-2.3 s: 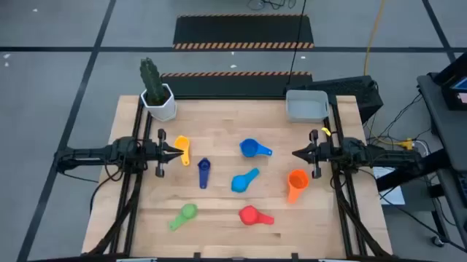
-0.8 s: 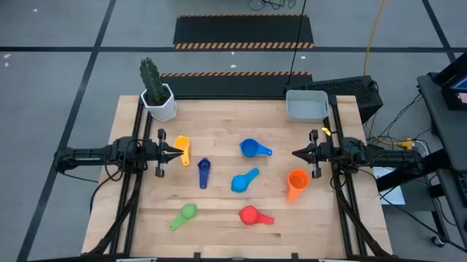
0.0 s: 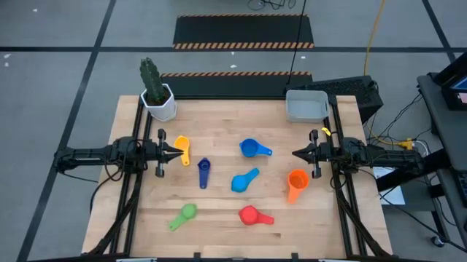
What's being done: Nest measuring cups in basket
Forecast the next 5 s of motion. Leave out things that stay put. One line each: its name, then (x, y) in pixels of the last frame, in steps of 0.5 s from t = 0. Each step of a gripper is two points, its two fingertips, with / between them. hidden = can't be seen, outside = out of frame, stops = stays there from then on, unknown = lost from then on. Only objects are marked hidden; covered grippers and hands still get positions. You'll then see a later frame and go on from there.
robot's right gripper: (291, 155)/(291, 155) (291, 155)/(291, 155) (292, 154)/(292, 154) (304, 142)/(304, 142) (287, 126)/(287, 126) (269, 142)/(270, 136) (262, 153)/(266, 138) (261, 157)/(265, 143) (261, 159)/(265, 145) (264, 159)/(266, 149) (264, 157)/(266, 151)

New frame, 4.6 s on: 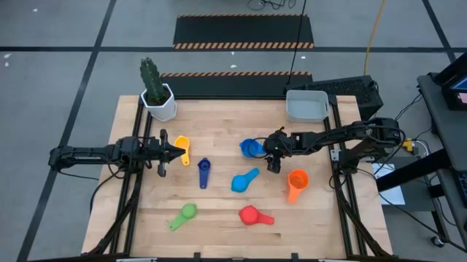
blue measuring cup: (253, 148) (253, 148) (258, 151) (269, 165) (286, 171) (300, 172) (302, 179) (298, 175) (293, 167) (291, 163) (286, 160)
orange measuring cup: (297, 184) (297, 184) (297, 184) (297, 184) (297, 184) (297, 184) (297, 184) (294, 180) (290, 174) (289, 169) (284, 164)
robot's right gripper: (264, 158)/(266, 150) (264, 156)/(266, 151) (269, 161)/(271, 156) (280, 177)/(282, 173) (295, 191)/(297, 187) (312, 185)/(316, 182) (314, 192)/(318, 188) (312, 189)/(316, 186) (302, 178)/(307, 174) (301, 174)/(306, 171) (296, 171)/(300, 168)

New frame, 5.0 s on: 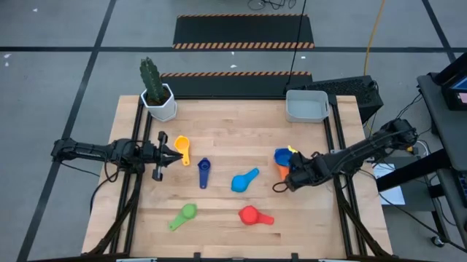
robot's right gripper: (295, 171)/(299, 167) (294, 172)/(300, 167) (292, 176)/(303, 170) (281, 176)/(292, 170) (263, 182)/(270, 176) (276, 181)/(283, 176) (281, 187)/(286, 181) (305, 158)/(312, 153) (306, 155)/(311, 151) (296, 166)/(299, 164) (295, 172)/(298, 170)

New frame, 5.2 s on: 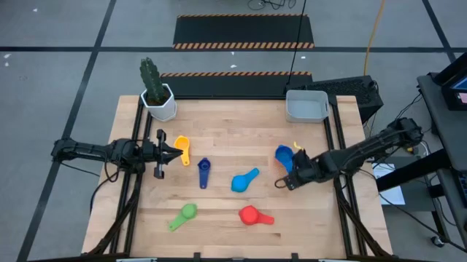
robot's left gripper: (183, 152)/(183, 154) (183, 151)/(183, 153) (182, 150)/(182, 152) (186, 145)/(186, 147) (205, 156)/(205, 158) (214, 183)/(214, 185) (223, 197)/(223, 199) (229, 201)/(229, 203) stops
robot's right gripper: (294, 175)/(297, 173) (292, 175)/(295, 173) (287, 174)/(298, 167) (279, 168)/(287, 157) (267, 184)/(269, 169) (273, 206)/(274, 191) (276, 227)/(271, 213) (274, 227)/(268, 216) (274, 221)/(269, 214) (272, 224)/(268, 219) (269, 223)/(266, 219)

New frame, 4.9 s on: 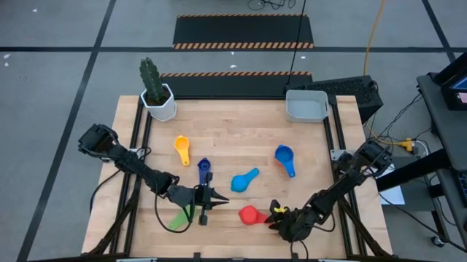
red measuring cup: (254, 216) (254, 216) (253, 216) (253, 215) (252, 211) (251, 211) (251, 208) (251, 203) stops
robot's left gripper: (229, 201)/(229, 203) (229, 201)/(228, 203) (229, 201)/(229, 203) (229, 201)/(229, 203) (229, 201)/(229, 203) (229, 201)/(229, 203) (228, 208)/(228, 210) (242, 209)/(240, 219) (257, 209)/(255, 222) (256, 207)/(254, 214) (256, 209)/(255, 210)
robot's right gripper: (269, 223)/(265, 219) (272, 223)/(269, 218) (271, 219)/(269, 216) (271, 218)/(271, 218) (268, 220)/(268, 220) (266, 222)/(266, 222) (266, 219)/(266, 219) (265, 215)/(265, 215) stops

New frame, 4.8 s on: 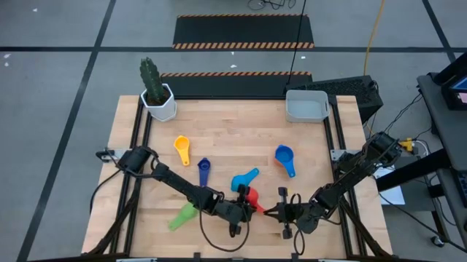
red measuring cup: (252, 199) (249, 201) (249, 202) (250, 204) (251, 205) (262, 178) (274, 151) (278, 149) stops
robot's left gripper: (256, 209)/(255, 210) (254, 207)/(254, 207) (255, 209)/(255, 209) (255, 211)/(255, 211) (257, 209)/(256, 215) (248, 173)/(249, 182) (244, 153)/(244, 158) (242, 157)/(243, 162) (236, 172)/(236, 177) stops
robot's right gripper: (264, 213)/(264, 213) (265, 213)/(265, 210) (267, 211)/(267, 201) (264, 215)/(264, 209) (264, 213)/(264, 213) (265, 203)/(265, 203) (281, 169)/(281, 169) (285, 165)/(285, 165) stops

